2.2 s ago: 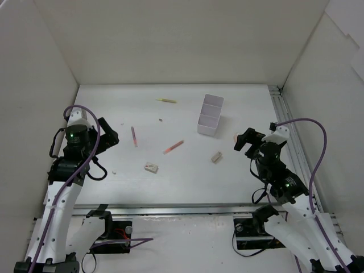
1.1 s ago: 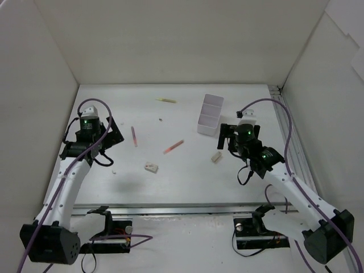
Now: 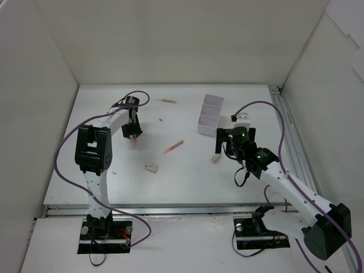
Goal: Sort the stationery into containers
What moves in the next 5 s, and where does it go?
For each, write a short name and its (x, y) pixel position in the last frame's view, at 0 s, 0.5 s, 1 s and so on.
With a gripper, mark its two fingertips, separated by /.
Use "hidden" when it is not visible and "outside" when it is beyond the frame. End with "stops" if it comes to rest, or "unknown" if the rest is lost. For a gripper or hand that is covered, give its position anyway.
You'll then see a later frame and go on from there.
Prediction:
pink and purple highlighter: (134, 136) (151, 128) (167, 128) (183, 136) (197, 145) (215, 156) (229, 165) (229, 165) (230, 166) (219, 172) (210, 177)
robot's left gripper: (132, 138)/(137, 137) (141, 136)/(141, 136) (178, 135)/(179, 135) (187, 139)/(187, 139) (190, 140)/(190, 140) (189, 137)/(190, 137) (155, 126)/(173, 133) (143, 137)/(160, 142) (138, 136)/(156, 140) (135, 136)/(153, 140) (126, 136)/(145, 138)
robot's right gripper: (219, 143)/(239, 143) (219, 143)/(239, 144) (204, 133)/(218, 136) (193, 130)/(205, 133) (191, 128)/(198, 130) (196, 126)/(196, 126) (214, 133)/(225, 135) (219, 158)/(237, 156) (216, 166)/(231, 163) (214, 171)/(215, 171) (200, 149)/(201, 148)

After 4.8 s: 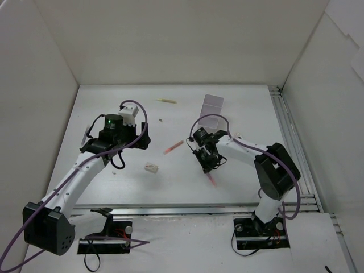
blue-grey highlighter: (85, 135) hidden hidden hidden (85, 135) (85, 135) (85, 135) (99, 131) (144, 120) (168, 119) (182, 119)
robot's left gripper: (131, 137)/(150, 140) (106, 142)/(126, 138) (95, 147)/(114, 139) (83, 150)/(101, 139) (74, 142)/(92, 134) (77, 142)/(94, 138) (83, 138)/(91, 137) (91, 139)/(91, 139) (151, 119)/(151, 119) (175, 125)/(175, 125) (179, 125)/(180, 126)
robot's right gripper: (206, 172)/(207, 171) (218, 94)/(219, 94) (222, 87)/(223, 87) (218, 90)/(220, 91) (207, 89)/(223, 91) (205, 96)/(224, 95) (212, 97)/(231, 96) (216, 98)/(235, 98) (177, 120)/(189, 115) (175, 118)/(187, 116) (179, 112)/(180, 112)

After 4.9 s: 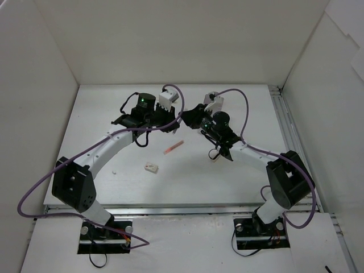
blue-grey highlighter: (180, 121) (191, 113) hidden hidden hidden hidden hidden hidden hidden hidden hidden
yellow highlighter: (167, 101) (167, 101) (167, 101) (167, 101) (167, 101) (167, 101) (167, 101) (167, 101) (167, 101) (167, 102) (164, 112)
robot's left gripper: (179, 125)/(179, 125) (170, 121)/(185, 130) (128, 135)/(146, 135) (122, 138)/(141, 136) (126, 134)/(144, 131) (136, 105)/(153, 102) (145, 102)/(160, 95) (156, 89)/(170, 83) (166, 90)/(176, 82) (168, 96)/(178, 87) (162, 108)/(175, 99)
robot's right gripper: (181, 113)/(181, 113) (188, 107)/(189, 107) (212, 84)/(213, 84) (214, 88)/(215, 88) (208, 90)/(222, 90) (215, 97)/(234, 98) (217, 104)/(237, 106) (217, 110)/(236, 111) (218, 111)/(237, 112) (219, 113)/(238, 114) (223, 113)/(243, 115)

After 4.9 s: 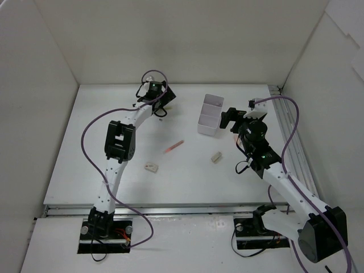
yellow highlighter: (163, 109) (169, 126) (177, 139) (180, 144) (179, 145) (179, 144) (175, 140) (169, 133) (162, 126) (155, 123) (151, 123)
orange highlighter: (173, 147) (174, 147) (176, 148) (176, 149) (175, 150) (175, 150) (184, 157) (201, 169) (219, 180) (236, 187) (251, 192)
robot's left gripper: (163, 106)/(175, 96) (160, 118)/(175, 116) (163, 131)/(176, 137) (172, 130)/(184, 140) (174, 130)/(185, 138) (180, 136)/(188, 143) (186, 141)/(187, 141) (183, 137)/(183, 137) (167, 118)/(168, 118) (156, 113)/(156, 114) (155, 114)/(155, 114)
robot's right gripper: (223, 113)/(243, 115) (222, 114)/(242, 116) (220, 116)/(240, 117) (219, 118)/(238, 119) (220, 118)/(239, 120) (220, 121)/(239, 122) (220, 121)/(239, 123) (219, 123)/(238, 124) (211, 159)/(229, 160) (223, 174)/(237, 178) (232, 171)/(248, 182)

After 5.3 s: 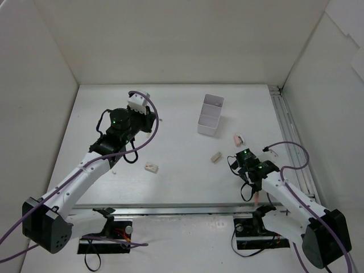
yellow highlighter: (151, 124) (173, 102) (202, 79) (215, 85) (210, 90) (207, 101) hidden (208, 101) stops
orange highlighter: (257, 195) (266, 195) (273, 196) (276, 197) (274, 196) (272, 196) (274, 197) stops
robot's left gripper: (156, 114)/(156, 114) (179, 89)/(180, 89) (204, 68)/(204, 68) (216, 77)/(216, 77) (210, 85)/(210, 85) (203, 91)/(212, 95) (197, 93)/(210, 100) (178, 87)/(193, 91) (165, 112)/(181, 115) (157, 110)/(174, 112) (153, 108)/(172, 109)
robot's right gripper: (238, 168)/(252, 182) (239, 153)/(255, 167) (244, 146)/(260, 158) (247, 145)/(263, 158) (248, 145)/(263, 158) (251, 144)/(265, 158) (253, 148)/(269, 162) (271, 161)/(288, 176) (272, 174)/(288, 187) (272, 178)/(284, 190) (272, 181)/(282, 192)

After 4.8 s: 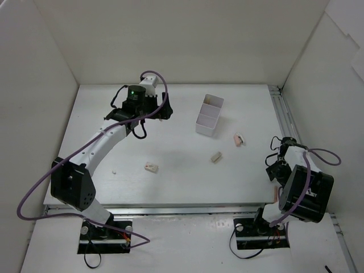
robot's left gripper: (155, 109)/(173, 111) (149, 106)/(168, 108) (129, 99)/(150, 98) (116, 97)/(139, 95) (119, 100)/(142, 99) (133, 105)/(153, 107) (140, 109)/(160, 112) (137, 112)/(157, 114) (135, 110)/(155, 112) (131, 106)/(151, 107) (129, 103)/(149, 103)
robot's right gripper: (272, 181)/(282, 192) (271, 181)/(282, 192) (269, 185)/(277, 191) (264, 186)/(271, 191) (264, 164)/(280, 179) (287, 156)/(303, 175) (265, 149)/(282, 161) (257, 167)/(272, 180) (264, 170)/(277, 183) (264, 175)/(278, 187) (262, 181)/(276, 189)

